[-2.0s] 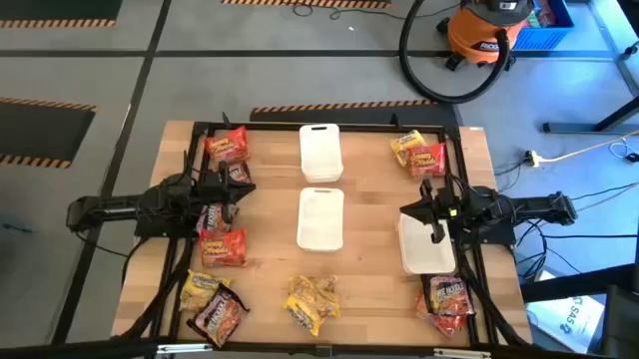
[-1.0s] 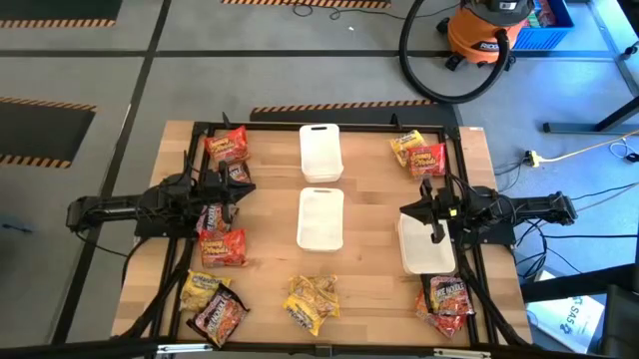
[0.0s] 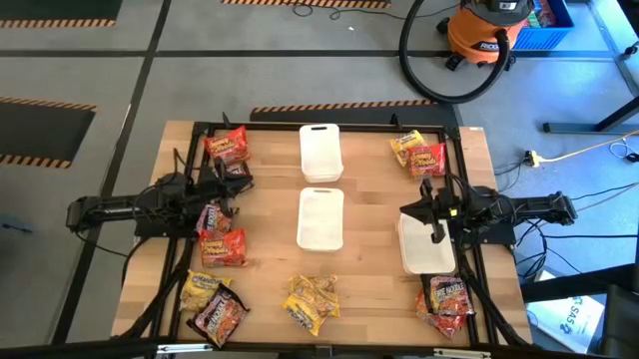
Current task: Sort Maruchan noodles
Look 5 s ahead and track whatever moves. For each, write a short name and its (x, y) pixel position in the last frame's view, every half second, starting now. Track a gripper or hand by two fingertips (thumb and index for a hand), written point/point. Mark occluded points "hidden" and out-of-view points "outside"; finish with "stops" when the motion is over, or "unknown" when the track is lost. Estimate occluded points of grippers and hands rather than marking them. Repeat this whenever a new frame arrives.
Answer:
robot's left gripper: (253, 177)/(253, 178) (256, 177)/(256, 178) (283, 209)/(283, 211) (282, 253)/(282, 254) (287, 254)/(286, 256) (288, 261)/(287, 269) (300, 282)/(298, 292) (299, 278)/(298, 291) (288, 288)/(289, 301) (294, 294)/(295, 306) (298, 297)/(298, 303)
robot's right gripper: (401, 211)/(401, 211) (400, 197)/(400, 196) (392, 205)/(392, 205) (371, 224)/(371, 223) (351, 246)/(351, 246) (349, 271)/(348, 265) (351, 286)/(348, 271) (350, 284)/(348, 268) (345, 283)/(344, 268) (330, 301)/(328, 285) (327, 305)/(325, 289)

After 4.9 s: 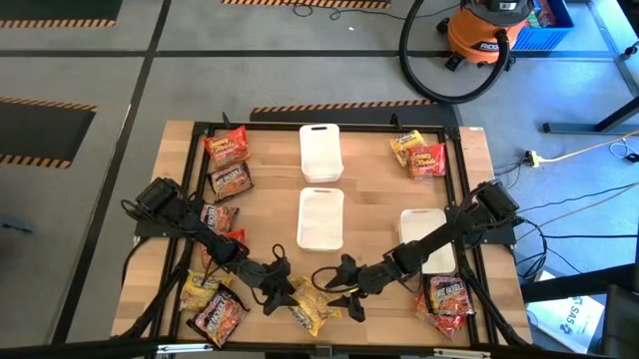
yellow Maruchan noodle packet: (309, 306) (315, 299) (321, 292) (323, 243) (326, 214) (326, 213) (326, 210) (325, 208) (332, 199) (349, 179) (351, 167)
robot's left gripper: (298, 296)/(298, 304) (299, 300)/(299, 300) (301, 286)/(301, 286) (308, 236)/(308, 236) (311, 209)/(311, 209) (311, 208)/(311, 208) (312, 208)/(312, 208) (312, 202)/(313, 206) (298, 193)/(300, 209) (309, 197)/(309, 214) (310, 182)/(312, 200)
robot's right gripper: (327, 304)/(326, 289) (328, 305)/(326, 289) (343, 283)/(341, 265) (352, 233)/(353, 215) (345, 217)/(346, 201) (341, 218)/(343, 200) (330, 224)/(334, 203) (331, 216)/(332, 209) (344, 205)/(345, 198) (353, 189)/(354, 182) (355, 173)/(356, 165)

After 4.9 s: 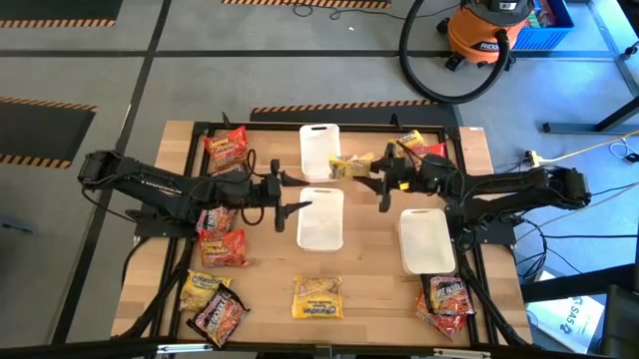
yellow Maruchan noodle packet: (351, 167) (348, 171) (344, 175) (340, 179) (339, 179) (336, 177) (326, 150) (322, 128) stops
human hand: outside outside outside outside outside outside outside (264, 349)/(268, 333) (262, 351)/(268, 333) (265, 348)/(275, 328) (267, 345)/(280, 326)
robot's left gripper: (310, 185)/(312, 202) (307, 168)/(313, 190) (317, 172)/(322, 194) (336, 171)/(338, 194) (338, 179)/(339, 191) (336, 179)/(336, 187) (317, 153)/(318, 161) (312, 122)/(313, 129) (311, 131)/(311, 137) (315, 131)/(316, 137) (316, 123)/(317, 129)
robot's right gripper: (354, 175)/(355, 167) (352, 183)/(352, 175) (343, 182)/(343, 174) (342, 189)/(342, 181) (342, 188)/(342, 180) (343, 190)/(343, 174) (355, 185)/(360, 166) (355, 187)/(359, 168) (352, 192)/(356, 173) stops

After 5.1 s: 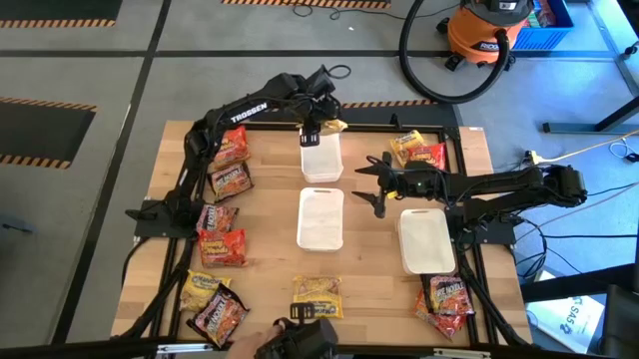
yellow Maruchan noodle packet: (323, 127) (319, 131) (313, 134) (312, 133) (311, 132) (310, 131) stops
white plastic container: (321, 153) (321, 153) (318, 153) (315, 151) (312, 149) (310, 148) (308, 147) stops
human hand: (268, 345)/(281, 326) (267, 340)/(276, 320) (268, 336)/(279, 316) (272, 329)/(277, 311) (275, 321)/(276, 306) (278, 315)/(275, 302) (274, 313)/(273, 299) (273, 313)/(271, 300) (281, 315)/(273, 306) outside outside
robot's left gripper: (317, 125)/(317, 131) (311, 134)/(311, 140) (310, 136)/(310, 142) (305, 134)/(306, 140) (307, 131)/(307, 139) (303, 127)/(304, 136) (305, 117)/(306, 126) (304, 117)/(305, 127) (309, 103)/(311, 115) (301, 149)/(302, 161) (295, 208)/(294, 220)
robot's right gripper: (352, 191)/(355, 172) (352, 192)/(356, 173) (352, 192)/(356, 173) (348, 194)/(351, 176) (348, 199)/(349, 181) (347, 200)/(349, 181) (348, 200)/(349, 181) (348, 200)/(349, 181) (347, 200)/(349, 181) (348, 202)/(349, 183) (348, 224)/(347, 205)

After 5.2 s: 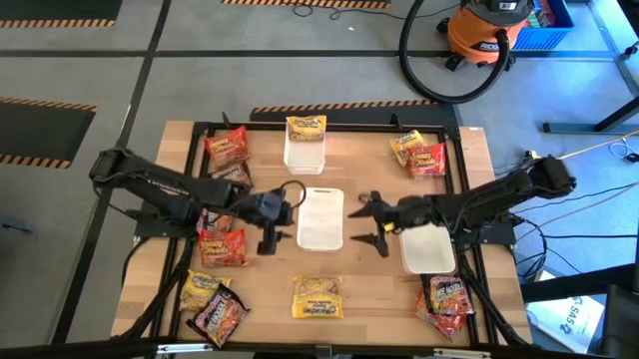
yellow Maruchan noodle packet: (318, 297) (318, 297) (318, 297) (318, 297) (322, 296) (323, 297) (323, 300) (323, 303) (326, 286) (329, 263) (333, 240)
robot's left gripper: (294, 226)/(292, 238) (286, 251)/(284, 262) (289, 268)/(288, 279) (299, 277)/(296, 287) (308, 279)/(305, 291) (309, 277)/(307, 288) (306, 281)/(303, 292) (295, 282)/(292, 293) (295, 281)/(292, 293) (301, 275)/(299, 287) (319, 250)/(317, 268)
robot's right gripper: (350, 240)/(348, 220) (346, 287)/(344, 268) (343, 298)/(345, 281) (334, 296)/(339, 282) (328, 291)/(333, 277) (325, 294)/(329, 281) (326, 293)/(327, 286) (328, 296)/(328, 290) (329, 293)/(329, 288) (340, 264)/(341, 258) (344, 241)/(345, 235)

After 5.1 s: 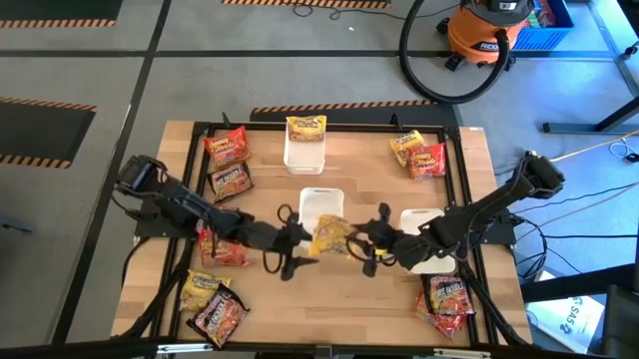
yellow Maruchan noodle packet: (333, 235) (337, 209) (338, 203) (335, 205) (323, 206) (321, 204) (321, 204) (322, 209) (324, 224) (326, 240) (326, 241)
robot's left gripper: (320, 242)/(319, 261) (324, 213)/(327, 233) (325, 210)/(327, 230) (326, 207)/(328, 227) (326, 201)/(327, 222) (326, 205)/(326, 218) (326, 203)/(327, 214) (322, 210)/(322, 220) (320, 236)/(318, 245) stops
robot's right gripper: (345, 233)/(347, 227) (350, 210)/(354, 204) (352, 207)/(356, 201) (350, 210)/(354, 203) (338, 211)/(341, 204) (336, 210)/(339, 204) (338, 211)/(342, 203) (351, 226)/(361, 203) (336, 242)/(339, 219) (329, 250)/(330, 228) (329, 248)/(329, 240)

